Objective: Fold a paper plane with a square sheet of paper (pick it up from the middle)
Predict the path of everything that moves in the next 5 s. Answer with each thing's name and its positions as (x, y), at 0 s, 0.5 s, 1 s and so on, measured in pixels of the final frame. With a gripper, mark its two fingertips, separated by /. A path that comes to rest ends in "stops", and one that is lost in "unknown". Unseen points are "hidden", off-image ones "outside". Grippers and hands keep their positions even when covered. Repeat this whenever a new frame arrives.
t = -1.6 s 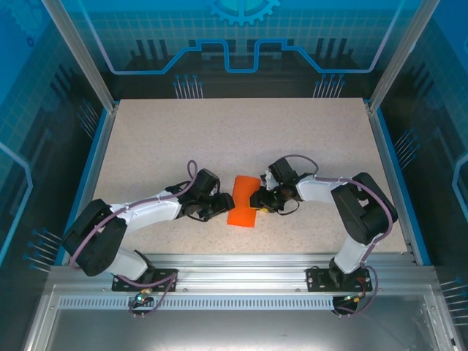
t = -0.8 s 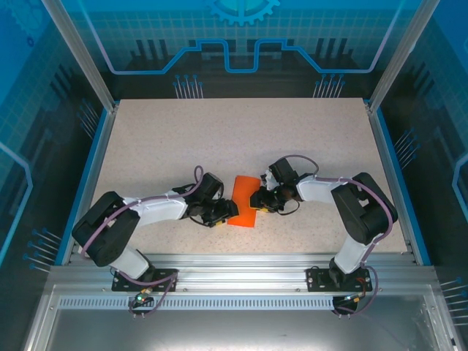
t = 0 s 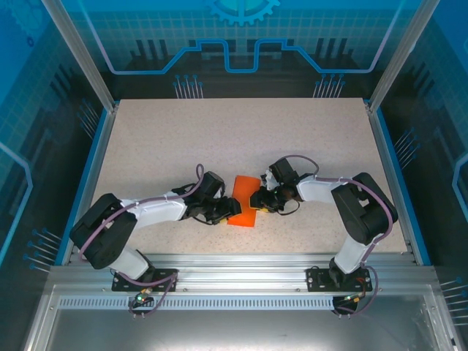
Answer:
robot's left gripper: (229, 218)/(240, 213) (229, 212)/(240, 206) (232, 207)/(243, 201) (235, 205)/(245, 198) (239, 204)/(248, 197) (238, 203)/(248, 198) (239, 198)/(247, 194) (238, 200)/(242, 197) stops
robot's right gripper: (251, 206)/(257, 208) (251, 206)/(257, 208) (250, 206)/(257, 208) (251, 206)/(257, 208) (251, 206)/(257, 208) (251, 206)/(258, 208) (252, 207)/(258, 209) (246, 209)/(258, 207) (222, 225)/(241, 213) (230, 223)/(244, 214) (235, 217)/(240, 214)

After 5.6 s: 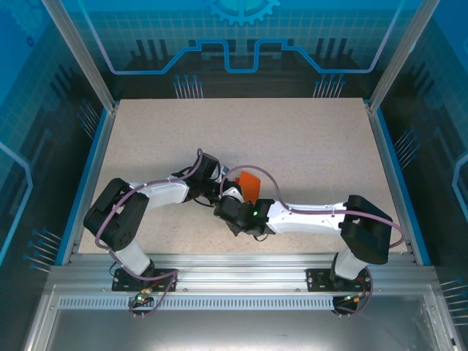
robot's left gripper: (237, 200)/(242, 197) (235, 201)/(242, 197) (227, 196)/(239, 189) (230, 203)/(238, 200) (238, 207)/(245, 204) (243, 206)/(249, 203) stops
robot's right gripper: (238, 216)/(239, 215) (247, 217)/(247, 217) (248, 211)/(248, 211) (254, 207)/(254, 207) (254, 205)/(254, 205) (254, 204)/(255, 203) (252, 206)/(256, 206) (254, 207)/(260, 207) (253, 206)/(258, 207) (250, 207)/(254, 208) (251, 206)/(252, 206)

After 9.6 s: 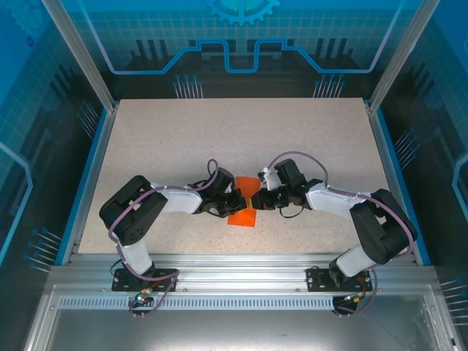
robot's right gripper: (250, 205)/(251, 205) (244, 222)/(245, 222) (246, 219)/(247, 219) (250, 221)/(251, 222) (253, 226)/(255, 226) (257, 229)/(259, 229) (250, 222)/(253, 223) stops

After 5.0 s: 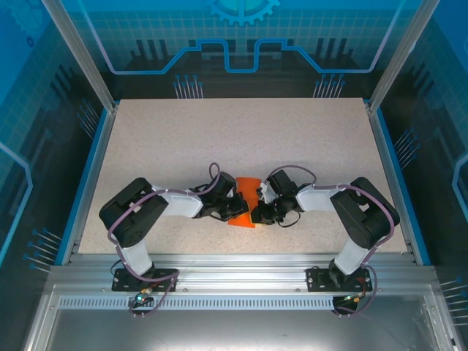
robot's left gripper: (247, 210)/(247, 210) (241, 205)/(241, 205) (236, 201)/(236, 201) (228, 197)/(229, 197) (232, 193)/(232, 193) (237, 204)/(237, 204) stops
robot's right gripper: (251, 222)/(253, 223) (252, 222)/(253, 223) (251, 222)/(253, 222) (251, 222)/(253, 222) (251, 221)/(252, 222) (254, 223)/(255, 223) (246, 218)/(249, 219) (242, 215)/(245, 216) (247, 221)/(250, 221) (257, 228)/(259, 228) (257, 212)/(264, 214)

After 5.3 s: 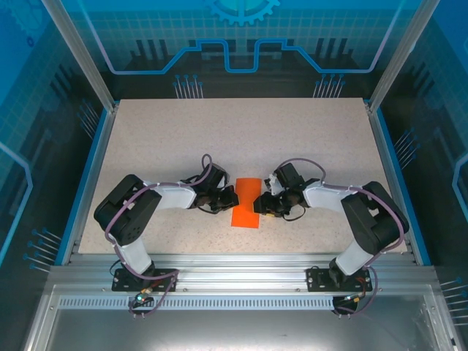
orange folded paper: (246, 203) (246, 203) (246, 202) (263, 185) (268, 187) (258, 198) (254, 199) stops
robot's left gripper: (237, 204)/(237, 204) (237, 204)/(237, 204) (237, 204)/(237, 204) (229, 194)/(235, 192) (197, 194)/(206, 190) (177, 200)/(186, 194) (220, 202)/(223, 201) (244, 198)/(245, 198) (244, 201)/(244, 201) stops
robot's right gripper: (254, 211)/(262, 213) (253, 209)/(259, 211) (253, 209)/(257, 210) (263, 200)/(264, 200) (279, 197)/(280, 196) (236, 207)/(244, 204) (265, 197)/(277, 200) (266, 206)/(276, 209) (263, 207)/(275, 211) (263, 209)/(274, 212) (261, 209)/(270, 212)

